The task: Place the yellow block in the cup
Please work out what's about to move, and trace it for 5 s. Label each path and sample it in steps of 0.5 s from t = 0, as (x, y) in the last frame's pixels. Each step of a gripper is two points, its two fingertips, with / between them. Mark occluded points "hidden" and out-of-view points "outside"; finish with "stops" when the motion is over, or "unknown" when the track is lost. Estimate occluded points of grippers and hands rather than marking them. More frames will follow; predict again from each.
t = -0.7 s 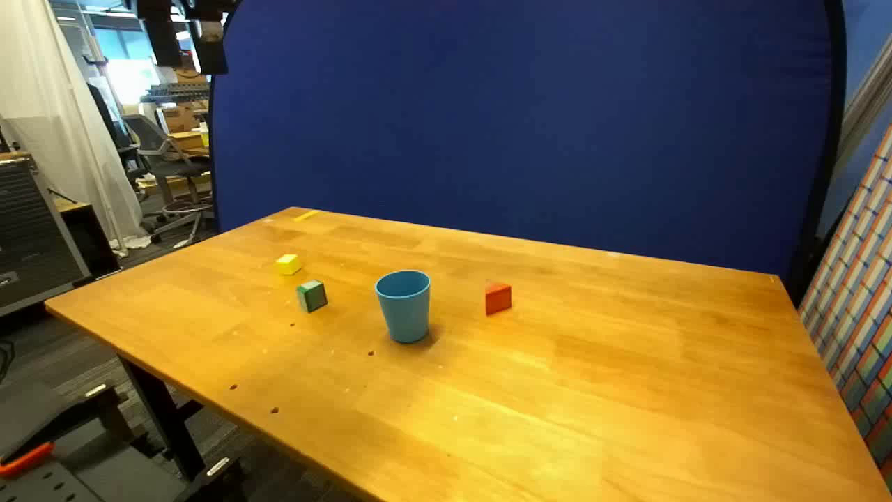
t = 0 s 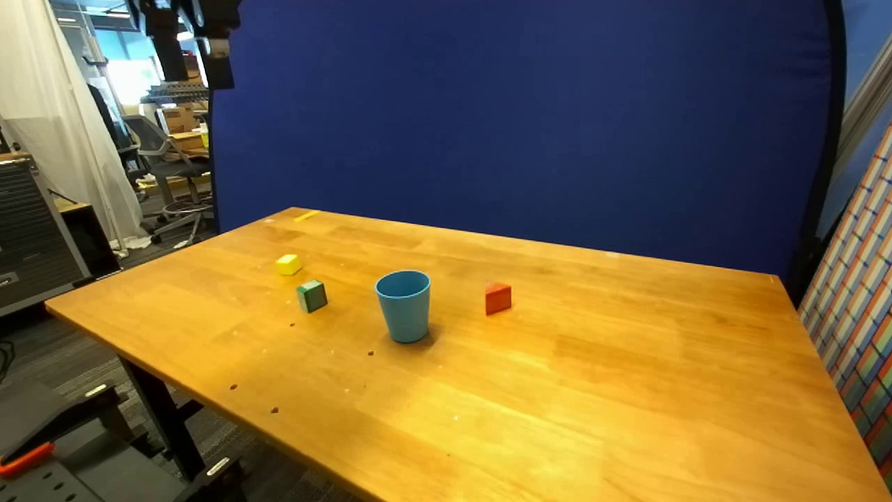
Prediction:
yellow block: (287, 265) (287, 265) (287, 265) (287, 265) (287, 265) (287, 265) (283, 265) (302, 247) (348, 218) (388, 210) (392, 244)
gripper: (223, 90)/(181, 85) (243, 217)/(195, 211) (267, 268)/(220, 262) (299, 285)/(257, 279) (306, 276)/(265, 273) (303, 271)/(263, 271) (296, 268)/(275, 269) (305, 264)/(291, 264) (372, 205)/(359, 208) (408, 216)/(395, 219) (411, 252)/(399, 253)

